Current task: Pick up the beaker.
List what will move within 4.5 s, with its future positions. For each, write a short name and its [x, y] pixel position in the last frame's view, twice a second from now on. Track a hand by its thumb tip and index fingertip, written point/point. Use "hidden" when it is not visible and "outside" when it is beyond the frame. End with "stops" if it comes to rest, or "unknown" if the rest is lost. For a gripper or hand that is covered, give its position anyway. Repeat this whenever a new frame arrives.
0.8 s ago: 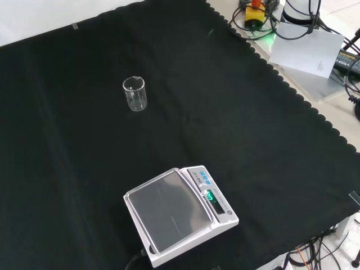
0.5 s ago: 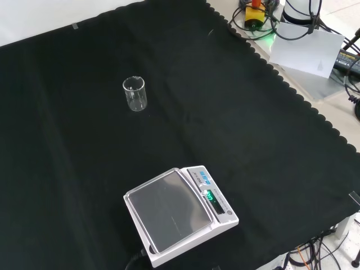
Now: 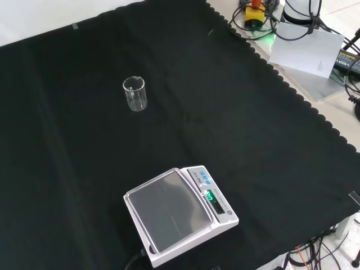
white five-fingered robot hand: outside outside [188, 28]/[132, 14] [169, 61]/[113, 47] [159, 81]/[106, 71] [154, 90]/[103, 81] [149, 99]/[101, 92] [147, 101]/[103, 97] [146, 101]/[112, 93] [145, 100]/[112, 91]

